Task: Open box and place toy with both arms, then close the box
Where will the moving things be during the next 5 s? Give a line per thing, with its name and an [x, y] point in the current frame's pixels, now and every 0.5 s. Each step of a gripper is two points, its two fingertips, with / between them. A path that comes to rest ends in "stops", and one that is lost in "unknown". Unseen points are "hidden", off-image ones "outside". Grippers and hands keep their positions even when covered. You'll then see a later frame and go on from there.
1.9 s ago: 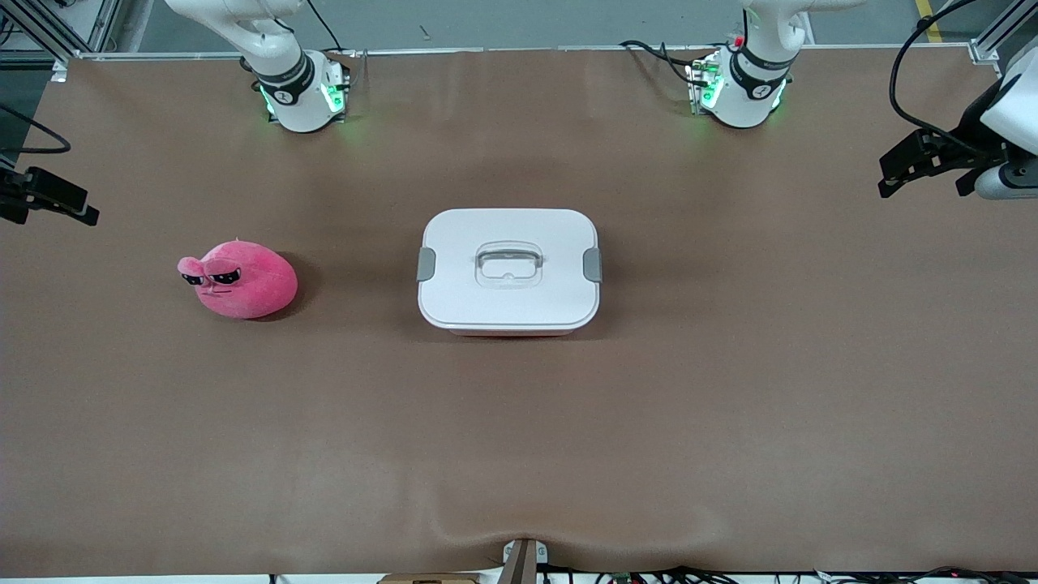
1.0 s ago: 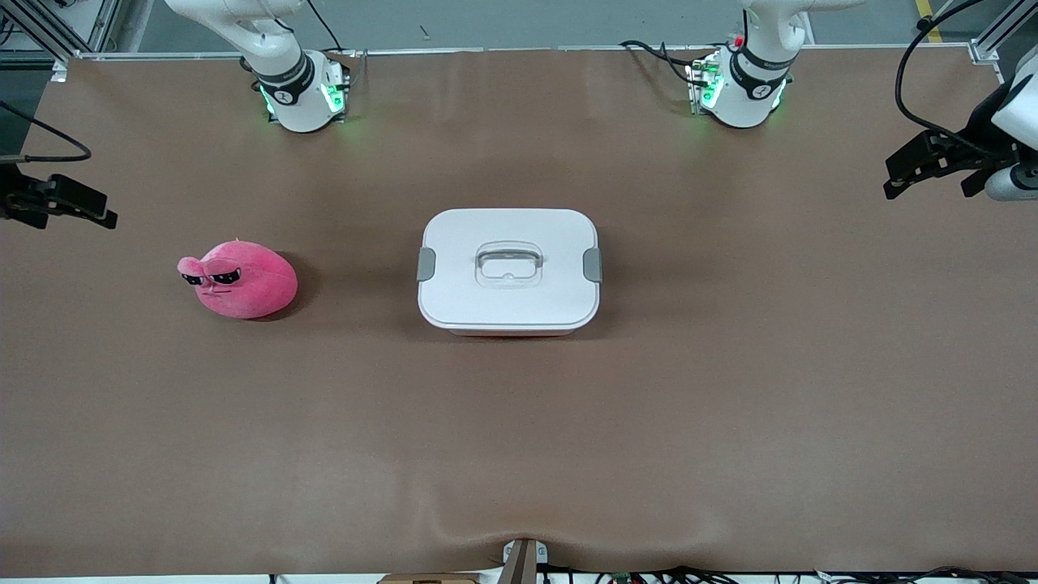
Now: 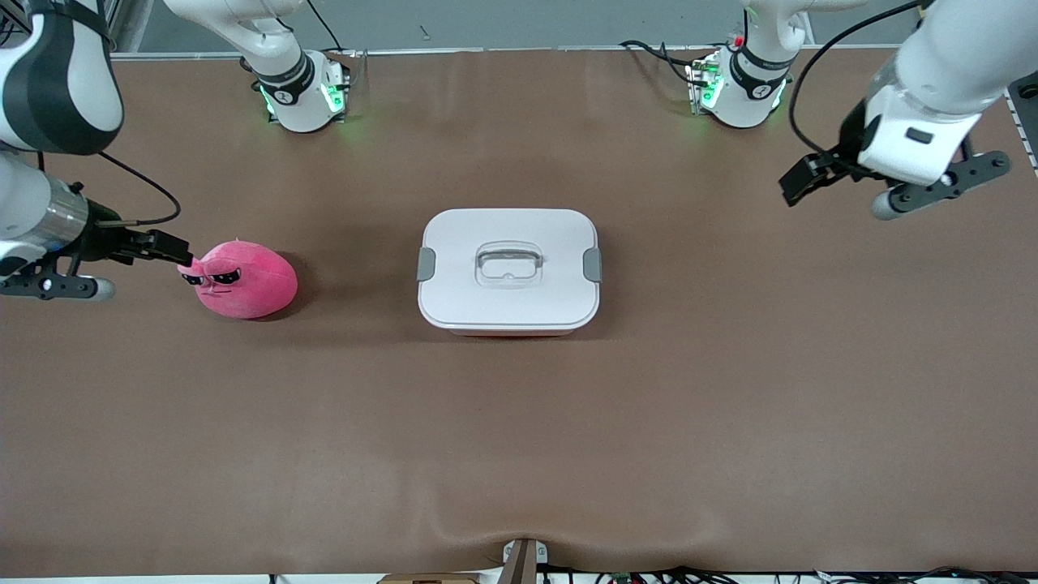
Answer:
pink plush toy: [242, 279] [242, 279] [242, 279] [242, 279] [243, 279] [234, 280] [222, 280] [219, 271] stops
robot's left gripper: [788, 201]/[847, 178] [691, 228]/[728, 188] [624, 231]/[644, 186] [580, 233]/[588, 190] [545, 247]/[543, 208] [509, 255]/[509, 215] [505, 256]/[505, 220] [513, 267]/[512, 233] [509, 272]/[509, 244] [507, 265]/[507, 254] [506, 261]/[506, 258]
robot's right gripper: [137, 259]/[190, 260] [160, 266]/[211, 264] [181, 268]/[230, 265] [198, 264]/[231, 262] [215, 265]/[232, 264] [210, 259]/[214, 258] [185, 252]/[188, 252] [175, 244]/[179, 243] [175, 244]/[178, 243] [175, 237]/[179, 235] [183, 236]/[186, 234]

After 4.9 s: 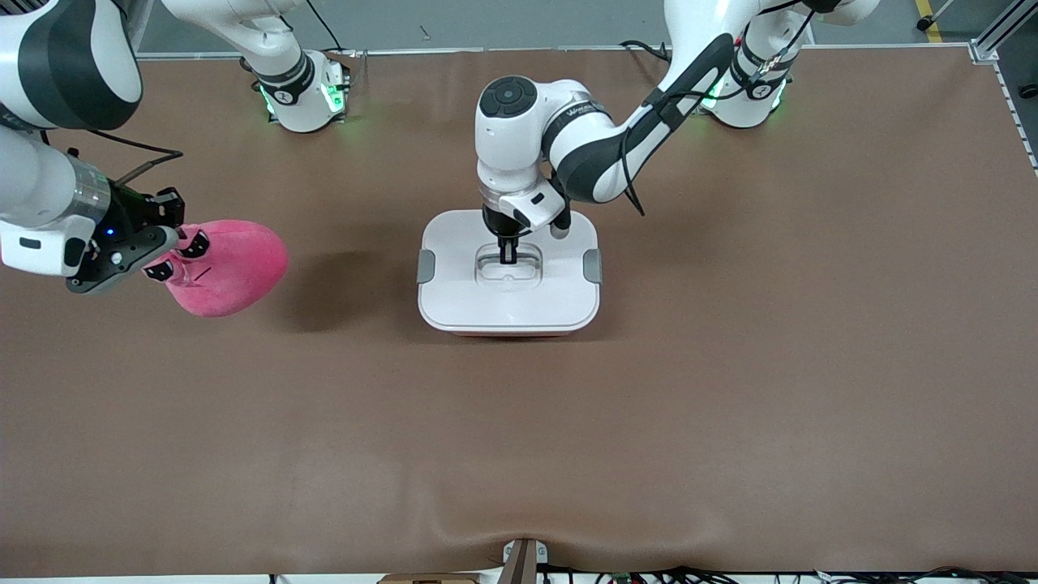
pink plush toy: [222, 268] [234, 261] [251, 257] [293, 253] [367, 250] [450, 245] [456, 255] [475, 262] [497, 268] [519, 274] [524, 275]
white box lid with grey handle: [509, 269] [506, 266] [508, 259] [526, 257] [578, 268] [653, 284] [718, 300] [731, 303] [738, 305] [746, 306] [725, 302]
robot's left gripper: [506, 261]/[506, 258] [506, 259]/[506, 256] [501, 248]/[501, 245] [517, 239]/[518, 236] [574, 252]/[575, 248] [649, 275]/[650, 272] [717, 295]/[719, 291] [745, 303]/[747, 300] stops
robot's right gripper: [180, 236]/[183, 234] [197, 231]/[200, 229] [200, 224]/[203, 222] [255, 214]/[258, 211] [343, 210]/[345, 207] [435, 206]/[435, 203] [441, 217]/[441, 214] [445, 215]/[445, 212] [444, 221]/[443, 218] [444, 231]/[442, 214] [428, 251]/[424, 203]

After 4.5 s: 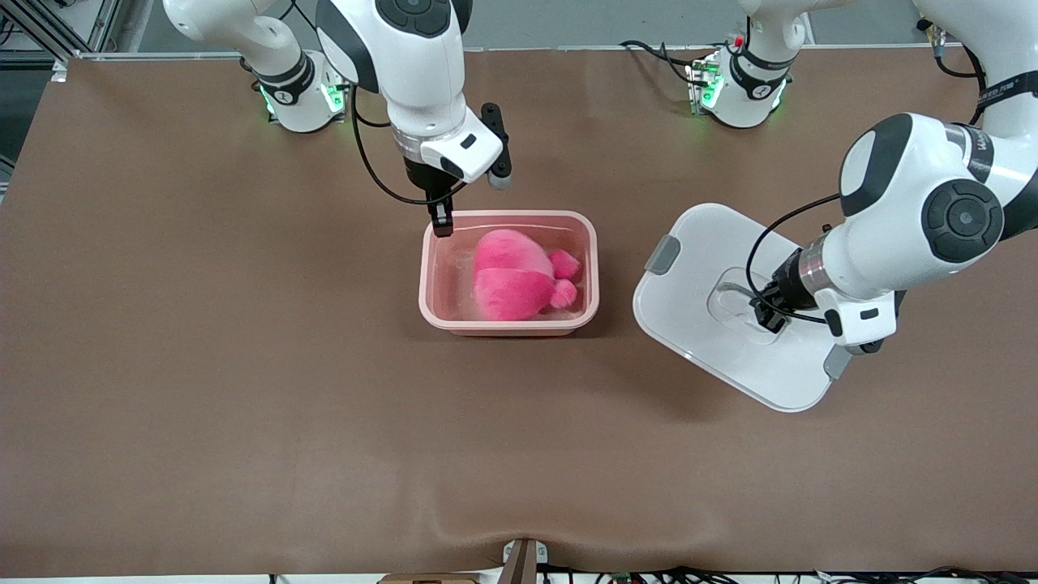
white box lid with grey handle: [746, 307] [723, 301] [699, 296] [644, 289] [568, 281] [522, 279] [512, 280] [509, 272] stops
robot's left gripper: [755, 305]/[757, 301] [752, 303]/[754, 300] [723, 296]/[724, 292] [636, 292]/[637, 288] [571, 275]/[571, 272] [522, 268]/[522, 265] [509, 268]/[509, 265] [506, 262]/[506, 259] stops
robot's right gripper: [444, 233]/[442, 213] [422, 253]/[419, 205] [283, 287]/[304, 233] [154, 295]/[196, 244] [59, 271]/[127, 240] [43, 245]/[107, 241] [53, 235]/[115, 234] stops

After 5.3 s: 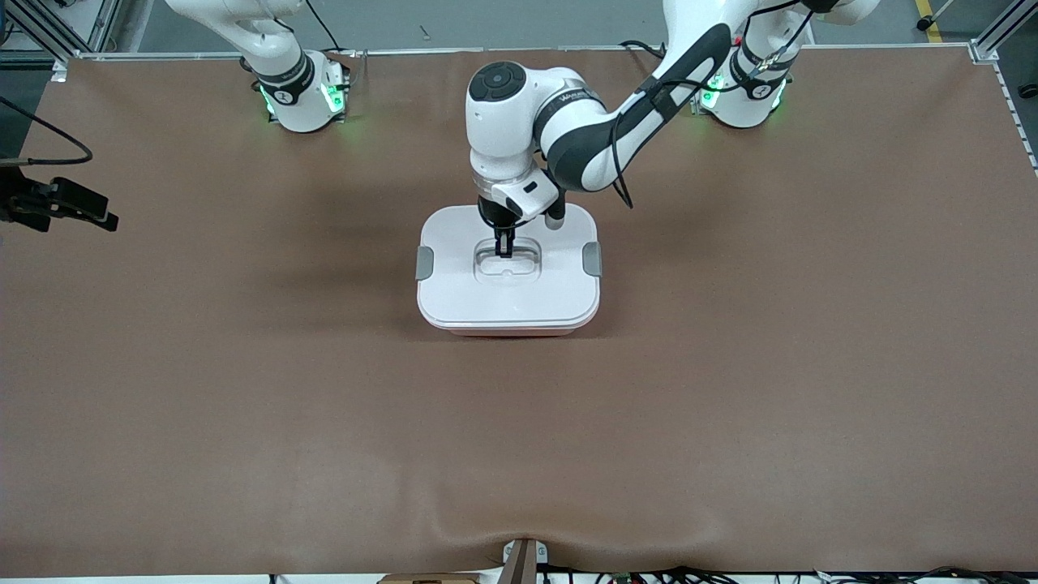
robot's left gripper: [505, 255]/[505, 252] [506, 256]/[506, 253] [507, 259]/[507, 256] [507, 261]/[507, 255] [503, 261]/[507, 227] [516, 243]/[528, 201] [598, 258]/[622, 212] [720, 287]/[759, 245] [810, 278]/[870, 254] [861, 216]/[931, 205] [863, 167]/[935, 160]

